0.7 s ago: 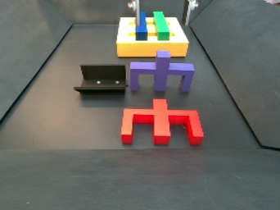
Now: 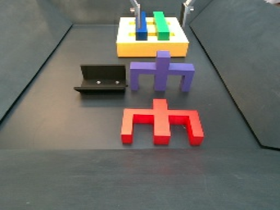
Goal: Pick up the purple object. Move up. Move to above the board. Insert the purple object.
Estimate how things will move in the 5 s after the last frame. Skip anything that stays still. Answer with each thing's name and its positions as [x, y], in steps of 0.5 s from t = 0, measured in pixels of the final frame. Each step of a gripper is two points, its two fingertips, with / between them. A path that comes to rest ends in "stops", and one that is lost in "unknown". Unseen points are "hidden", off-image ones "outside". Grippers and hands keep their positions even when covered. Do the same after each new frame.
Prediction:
purple three-pronged block: [162, 72] [162, 72] [162, 72] [163, 72] [164, 73] [164, 73] [164, 72] [167, 52] [172, 13] [173, 1] hidden
gripper: [140, 26]/[179, 25] [141, 43]/[178, 43] [145, 58]/[179, 59] [147, 62]/[180, 63] [155, 61]/[170, 62] [155, 62]/[170, 63] [154, 62]/[169, 62] [156, 44]/[173, 45] outside outside outside

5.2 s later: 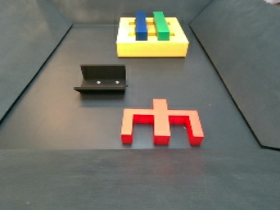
purple three-pronged block: hidden hidden hidden [154, 2] [152, 2] [150, 4] [150, 4] [152, 6] [150, 8] [149, 9] [150, 11]
gripper: outside outside outside outside outside outside outside outside outside outside [144, 1]/[154, 1]

